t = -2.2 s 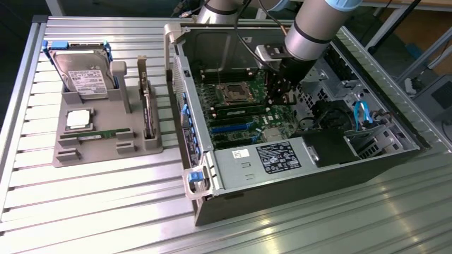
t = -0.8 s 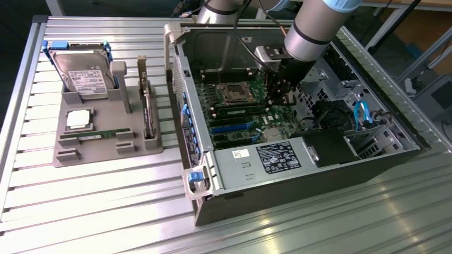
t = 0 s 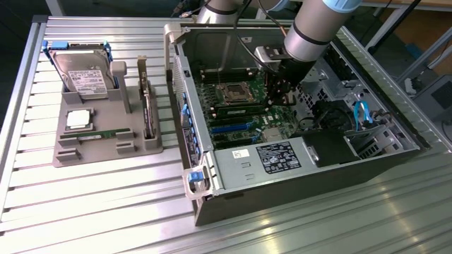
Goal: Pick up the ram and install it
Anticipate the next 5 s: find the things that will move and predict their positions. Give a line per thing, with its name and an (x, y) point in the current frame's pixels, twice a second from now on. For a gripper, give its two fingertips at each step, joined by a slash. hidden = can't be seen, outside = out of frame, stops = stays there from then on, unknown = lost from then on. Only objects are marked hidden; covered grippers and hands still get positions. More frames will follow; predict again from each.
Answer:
black robot gripper: (266, 108)/(264, 105) (266, 106)/(265, 103) (267, 105)/(266, 102) (268, 103)/(267, 100) (269, 101)/(268, 98) (270, 100)/(269, 97) (268, 99)/(267, 96) (264, 98)/(262, 96) (252, 100)/(251, 97) (240, 101)/(239, 98) (232, 102)/(231, 99)

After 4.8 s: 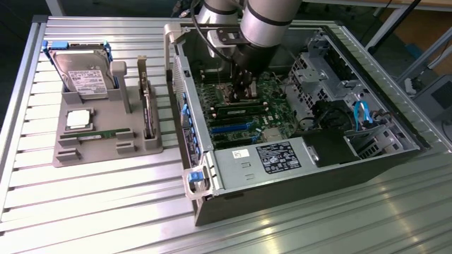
black robot gripper: (232, 102)/(232, 99) (231, 102)/(230, 99) (229, 103)/(229, 100) (229, 104)/(228, 101) (228, 105)/(228, 102) (228, 106)/(227, 103) (227, 107)/(227, 104) stops

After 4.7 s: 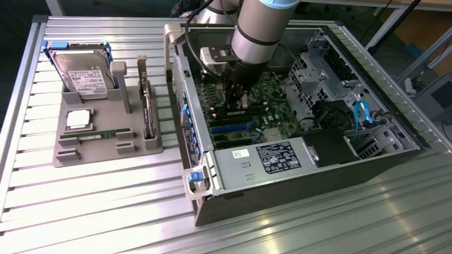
black robot gripper: (226, 110)/(225, 107) (226, 110)/(225, 107) (226, 110)/(225, 108) (226, 111)/(225, 108) (226, 111)/(225, 108) (226, 109)/(226, 106) (227, 107)/(226, 104) (228, 104)/(227, 101) (229, 100)/(229, 97) (231, 94)/(230, 91) (233, 87)/(232, 84)

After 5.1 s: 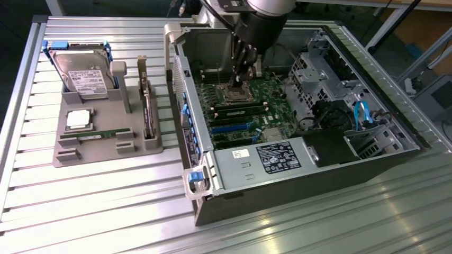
black robot gripper: (233, 85)/(232, 83) (235, 84)/(234, 81) (237, 82)/(236, 79) (239, 81)/(238, 78) (244, 80)/(243, 78) (249, 80)/(248, 78) (254, 80)/(254, 78) stops

